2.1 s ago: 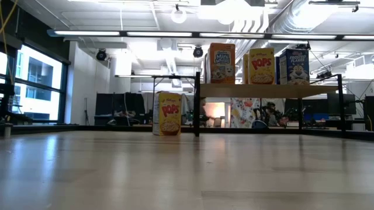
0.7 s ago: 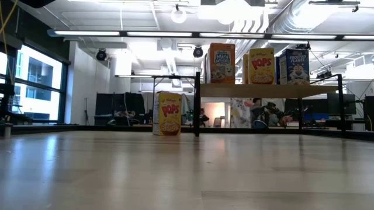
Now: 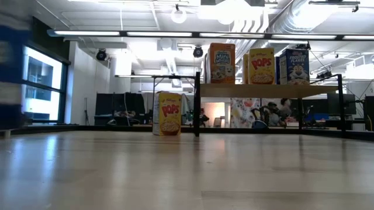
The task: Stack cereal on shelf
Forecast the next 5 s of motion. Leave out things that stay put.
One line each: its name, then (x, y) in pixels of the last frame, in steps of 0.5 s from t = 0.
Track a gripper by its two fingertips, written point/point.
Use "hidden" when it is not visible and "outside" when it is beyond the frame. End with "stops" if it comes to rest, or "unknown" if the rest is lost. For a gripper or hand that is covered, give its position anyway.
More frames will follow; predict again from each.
blue Frosted Flakes cereal box: (3, 61) (120, 42) (173, 32) (188, 30) (193, 30) (202, 28) (218, 21) (221, 20) (222, 19) (231, 12) (240, 5)
robot's left gripper: (2, 9)/outside (129, 21)/(110, 5) (172, 20)/(166, 7) (188, 17)/(186, 6) (188, 24)/(188, 14) (191, 25)/(191, 16) (211, 13)/(212, 5) (211, 15)/(212, 7) (212, 14)/(214, 6) (220, 6)/outside outside

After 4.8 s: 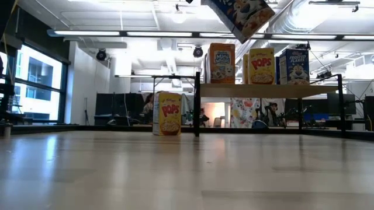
blue Frosted Flakes cereal box: (237, 8) (245, 1) (245, 1) (245, 1) (248, 0) (263, 0) (287, 9) (301, 28) (302, 31) (301, 29) (301, 28)
robot's left gripper: (225, 1)/outside outside outside outside outside outside (202, 7)/outside (191, 17)/(196, 9) (160, 38)/(163, 30) (129, 53)/(129, 45) (116, 57)/(112, 50)
robot's right gripper: outside outside outside outside outside outside (284, 4)/(284, 11) (294, 21)/(294, 28) (295, 21)/(295, 27) (294, 18)/(294, 25) (294, 18)/(294, 25)

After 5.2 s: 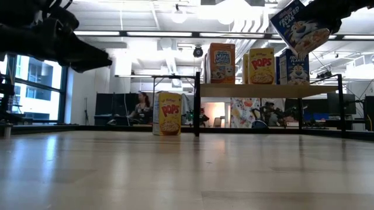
blue Frosted Flakes cereal box: (301, 28) (301, 28) (300, 29) (303, 27) (308, 22) (310, 34) (301, 48) (299, 57) stops
robot's left gripper: (112, 62)/(108, 55) (108, 69)/(105, 65) stops
robot's right gripper: (294, 18)/(294, 25) (294, 18)/(294, 25) (293, 21)/(294, 25) (294, 20)/(294, 24) (300, 13)/(299, 18) (305, 26)/(306, 30) (295, 38)/(299, 41) (293, 47)/(299, 49) (293, 50)/(299, 52) stops

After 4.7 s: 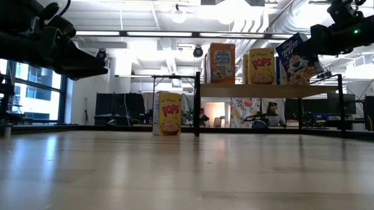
blue Frosted Flakes cereal box: (299, 59) (299, 59) (301, 60) (304, 61) (307, 63) (305, 65) (298, 70) (296, 86) (293, 99) (289, 108) (289, 112)
robot's right gripper: (293, 50)/(299, 50) (293, 51)/(299, 51) (294, 52)/(301, 52) (295, 54)/(305, 54) (296, 54)/(306, 54) (297, 53)/(303, 54) (287, 53)/(290, 57) (283, 79)/(283, 83) (274, 92)/(276, 95) (270, 103)/(273, 105) (272, 104)/(275, 109)

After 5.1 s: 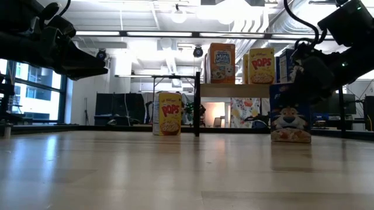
blue Frosted Flakes cereal box: (290, 113) (290, 113) (290, 113) (290, 113) (290, 113) (290, 113) (297, 100) (304, 87) (294, 59) (296, 51) (297, 56)
robot's right gripper: (272, 102)/(275, 107) (276, 82)/(277, 90) (278, 55)/(280, 64) (280, 61)/(284, 68) (284, 81)/(288, 85) (291, 92)/(294, 94) (293, 93)/(295, 94) (304, 77)/(304, 79) (297, 40)/(295, 43) (302, 36)/(300, 39) (303, 42)/(300, 44)

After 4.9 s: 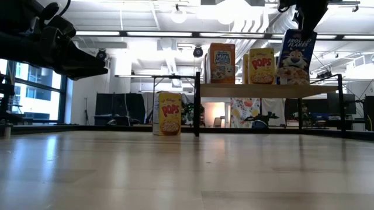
blue Frosted Flakes cereal box: (297, 55) (297, 58) (297, 60) (300, 63) stops
robot's right gripper: (302, 41)/(300, 43) (304, 44)/(301, 45) (303, 48)/(301, 48) (304, 48)/(300, 48) (303, 51)/(299, 50) (304, 50)/(301, 49) (303, 51)/(301, 50) (302, 53)/(299, 52) (303, 52)/(300, 50) (307, 45)/(306, 43) (284, 22)/(289, 27)

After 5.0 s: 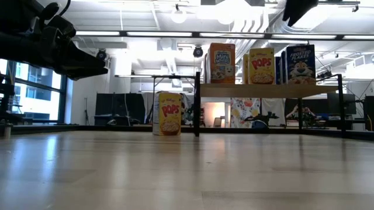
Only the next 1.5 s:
robot's right gripper: (284, 22)/(289, 27) (269, 29)/(280, 34) (271, 42)/(283, 44) (299, 53)/(308, 54)

